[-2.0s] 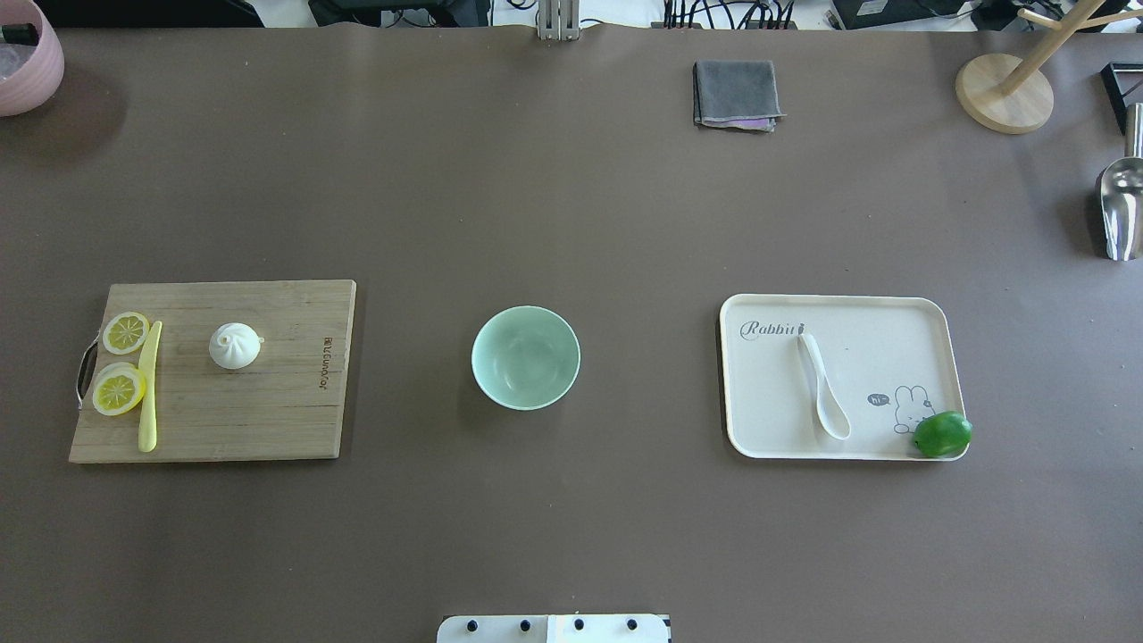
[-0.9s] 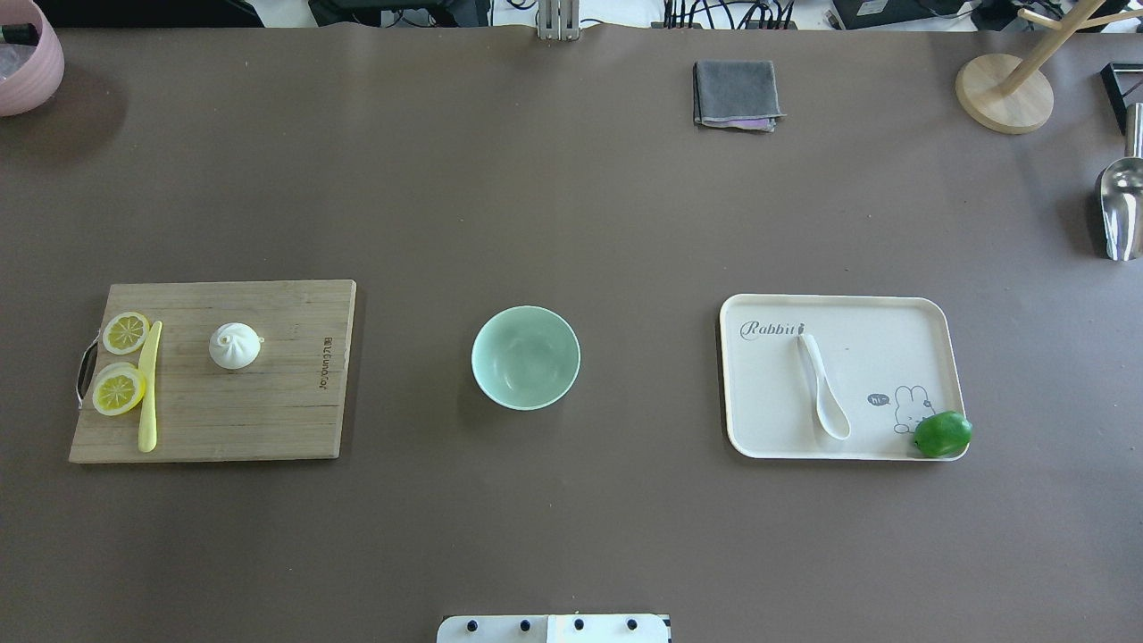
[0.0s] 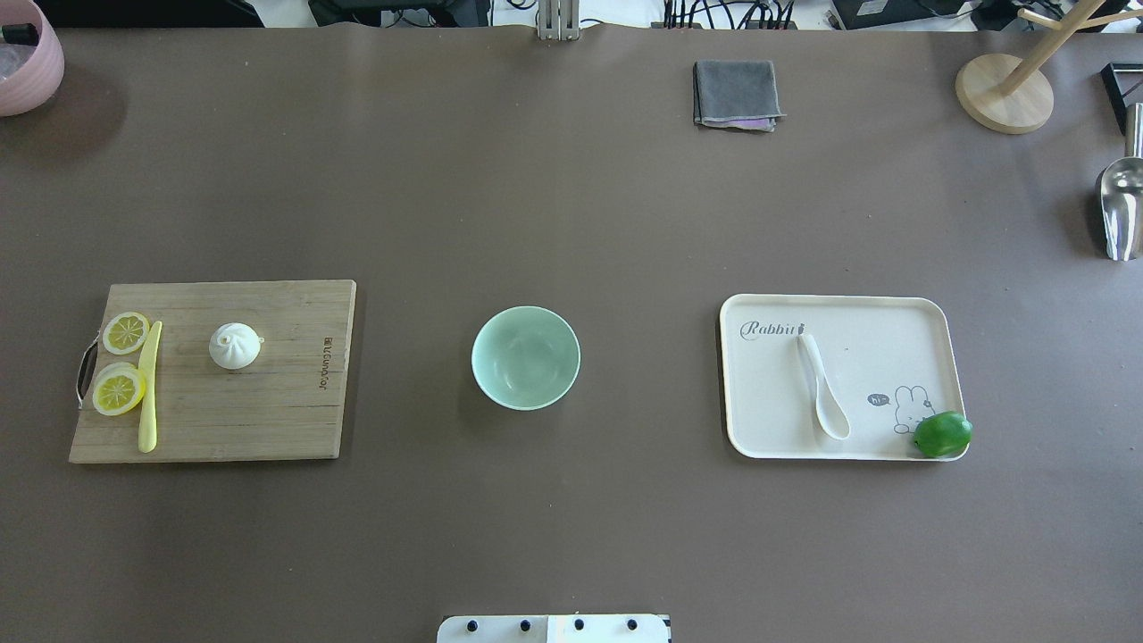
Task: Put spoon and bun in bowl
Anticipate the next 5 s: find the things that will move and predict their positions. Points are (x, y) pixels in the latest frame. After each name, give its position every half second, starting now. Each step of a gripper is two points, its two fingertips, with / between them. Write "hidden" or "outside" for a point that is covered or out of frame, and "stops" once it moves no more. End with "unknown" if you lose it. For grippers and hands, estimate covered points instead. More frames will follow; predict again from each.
white ceramic spoon: (825, 389) (825, 389) (825, 389) (825, 389) (823, 389) (820, 388) (809, 384) (739, 365) (663, 348) hidden hidden
robot's right gripper: outside (1029, 224)/(1093, 217) (878, 274)/(943, 274) (801, 353)/(861, 351) (803, 370)/(840, 368) (803, 370)/(821, 369) (794, 363)/(805, 363) (726, 341)/(740, 342) (628, 321)/(641, 326) (584, 326)/(595, 331) (553, 330)/(564, 337)

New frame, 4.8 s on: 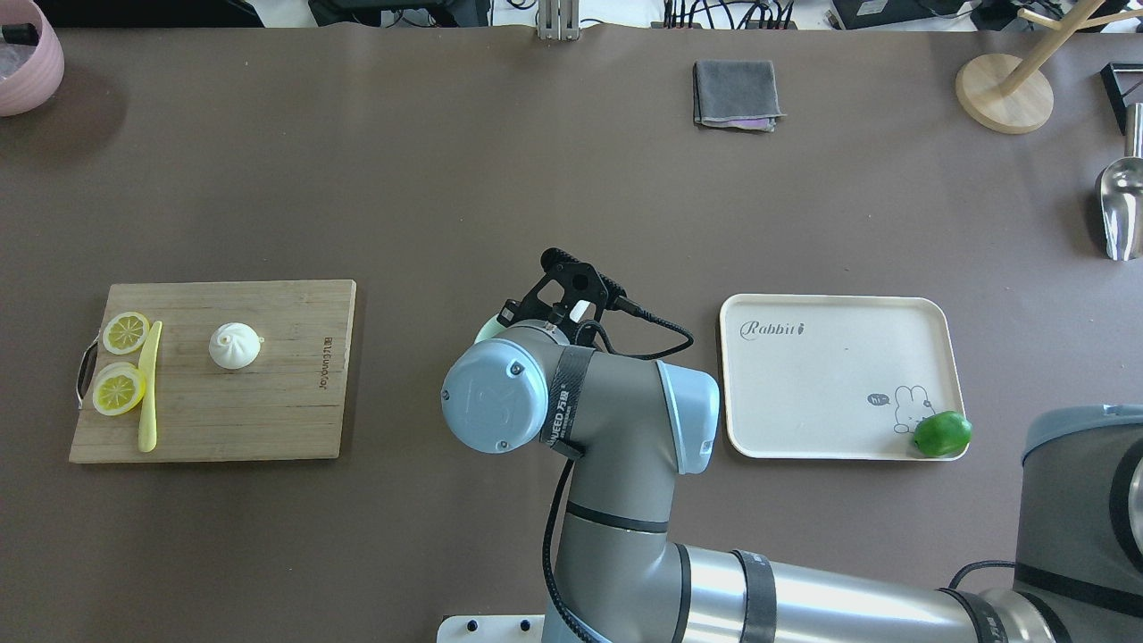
white steamed bun: (234, 345) (234, 345) (234, 345) (234, 345) (234, 345) (234, 345) (236, 344) (243, 341) (250, 338) (297, 322) (440, 323)
robot's left gripper: outside outside outside outside outside/(17, 281) (54, 272)/(104, 301) (135, 300)/(185, 333) (193, 321)/(242, 353) (215, 334)/(247, 354) (286, 318)/(296, 324) (462, 318)/(470, 321)
robot's right gripper: (560, 325)/(571, 331) (539, 345)/(550, 351) (529, 332)/(551, 344) (521, 287)/(582, 321) (592, 243)/(663, 268) (708, 209)/(786, 213) (816, 207)/(889, 195) (847, 212)/(917, 196) stops

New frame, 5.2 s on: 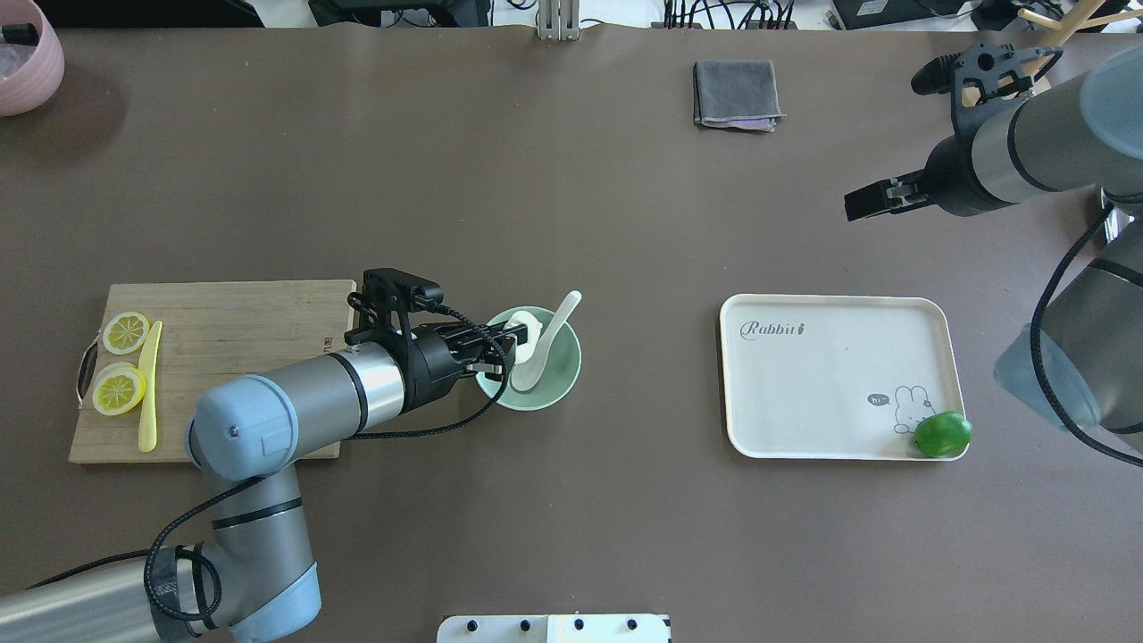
white steamed bun: (520, 334) (523, 355) (526, 375) stops
robot's left gripper: (508, 333)/(518, 336) (500, 342)/(545, 354) (490, 326)/(546, 338) (341, 266)/(398, 278) (88, 227)/(139, 256) outside outside outside outside outside outside
robot's right gripper: (848, 213)/(919, 198) (848, 213)/(918, 198) (862, 219)/(933, 203) (983, 242)/(1055, 219) outside outside outside outside outside outside outside

